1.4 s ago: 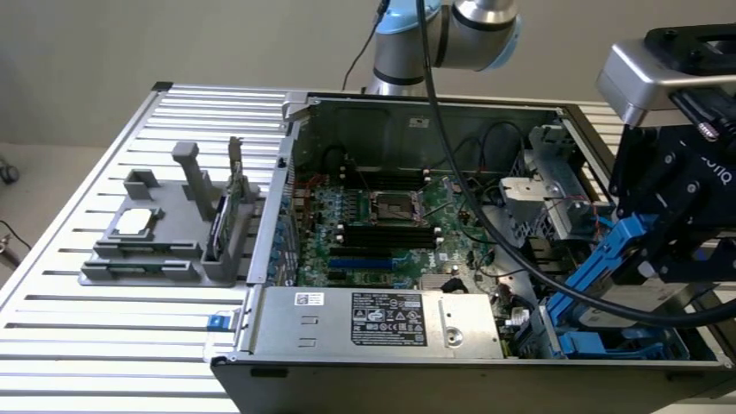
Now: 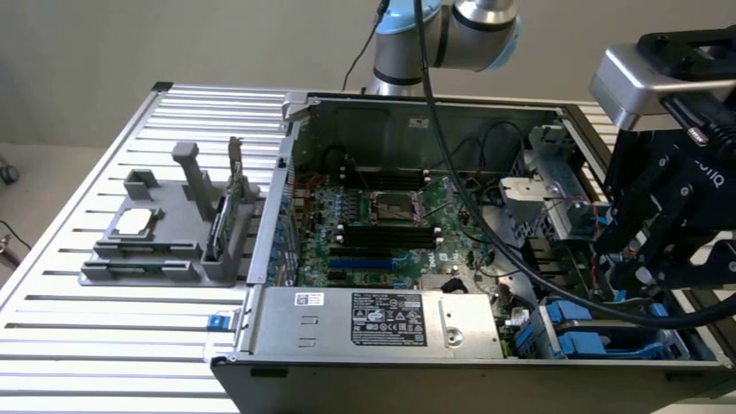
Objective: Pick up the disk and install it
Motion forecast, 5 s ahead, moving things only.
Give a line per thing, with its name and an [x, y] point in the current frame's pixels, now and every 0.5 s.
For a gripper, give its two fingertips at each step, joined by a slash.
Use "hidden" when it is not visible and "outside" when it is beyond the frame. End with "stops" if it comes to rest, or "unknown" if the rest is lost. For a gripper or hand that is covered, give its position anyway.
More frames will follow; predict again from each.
black robot gripper: [597, 250]/[613, 284] [599, 249]/[616, 284] [602, 248]/[619, 283] [604, 247]/[620, 281] [605, 246]/[615, 274] [607, 244]/[617, 273] [611, 242]/[620, 271] [616, 241]/[626, 269] [621, 239]/[631, 267] stops

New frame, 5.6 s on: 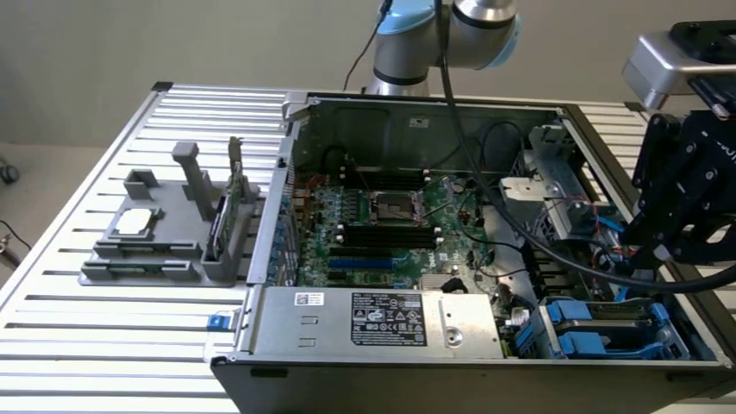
black robot gripper: [622, 239]/[633, 266] [623, 239]/[631, 264] [624, 239]/[629, 262] [626, 239]/[628, 261] [627, 239]/[627, 260] [628, 239]/[627, 259] [629, 240]/[627, 259] [631, 241]/[628, 260] [632, 243]/[628, 261] stops

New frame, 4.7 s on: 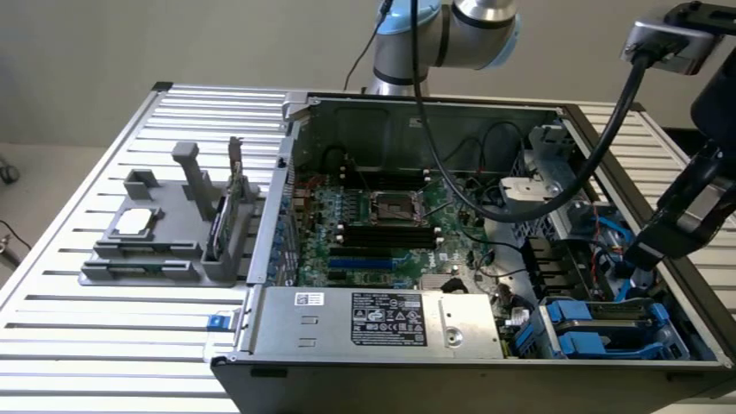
black robot gripper: [635, 245]/[629, 262] [636, 247]/[629, 263] [638, 249]/[629, 264] [639, 251]/[629, 265] [640, 253]/[627, 266] [640, 256]/[626, 268] [640, 259]/[624, 269] [640, 262]/[622, 271] [641, 264]/[622, 271] [643, 267]/[621, 271] [645, 269]/[621, 271]

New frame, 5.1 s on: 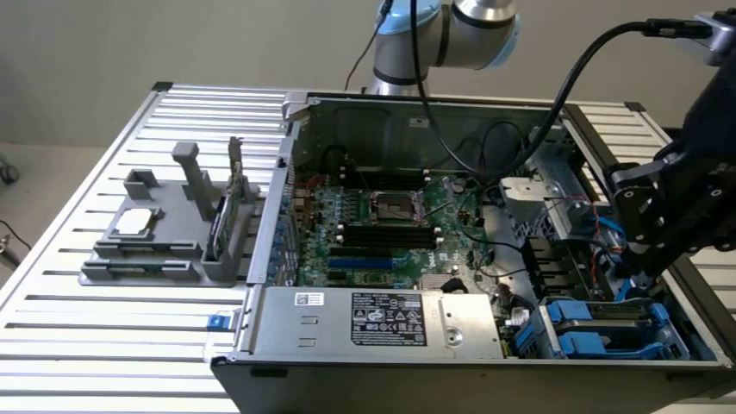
black robot gripper: [645, 269]/[621, 271] [647, 267]/[624, 267] [650, 265]/[627, 263] [652, 262]/[630, 258] [654, 260]/[633, 254] [657, 261]/[636, 254] [660, 262]/[639, 255] [663, 263]/[642, 255] [665, 264]/[645, 255] stops

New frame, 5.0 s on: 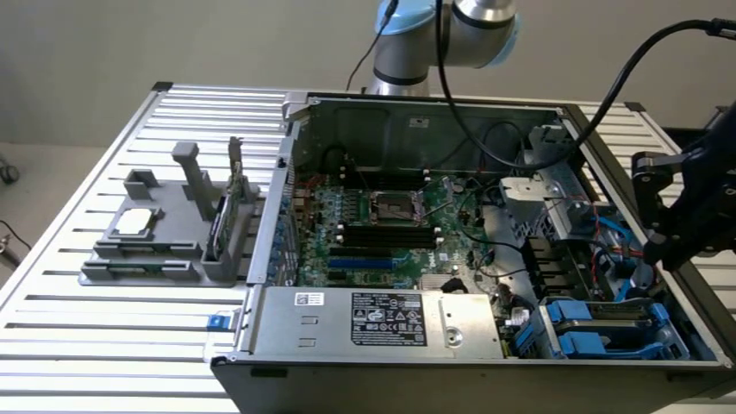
black robot gripper: [668, 267]/[646, 259] [669, 268]/[647, 260] [669, 270]/[648, 261] [670, 272]/[649, 263] [670, 274]/[649, 264] [668, 276]/[649, 266] [667, 278]/[648, 268] [667, 280]/[647, 270] [666, 282]/[646, 271] [663, 284]/[645, 273] [660, 286]/[644, 275]

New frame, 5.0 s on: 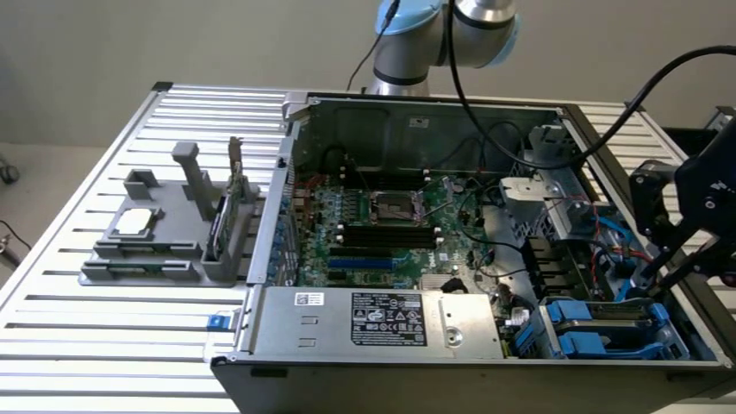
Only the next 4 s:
black robot gripper: [660, 286]/[644, 275] [658, 290]/[642, 278] [656, 293]/[640, 282] [655, 296]/[639, 285] [655, 298]/[639, 286] [656, 299]/[640, 287] [665, 299]/[639, 286] [671, 300]/[640, 285] [672, 303]/[643, 286]

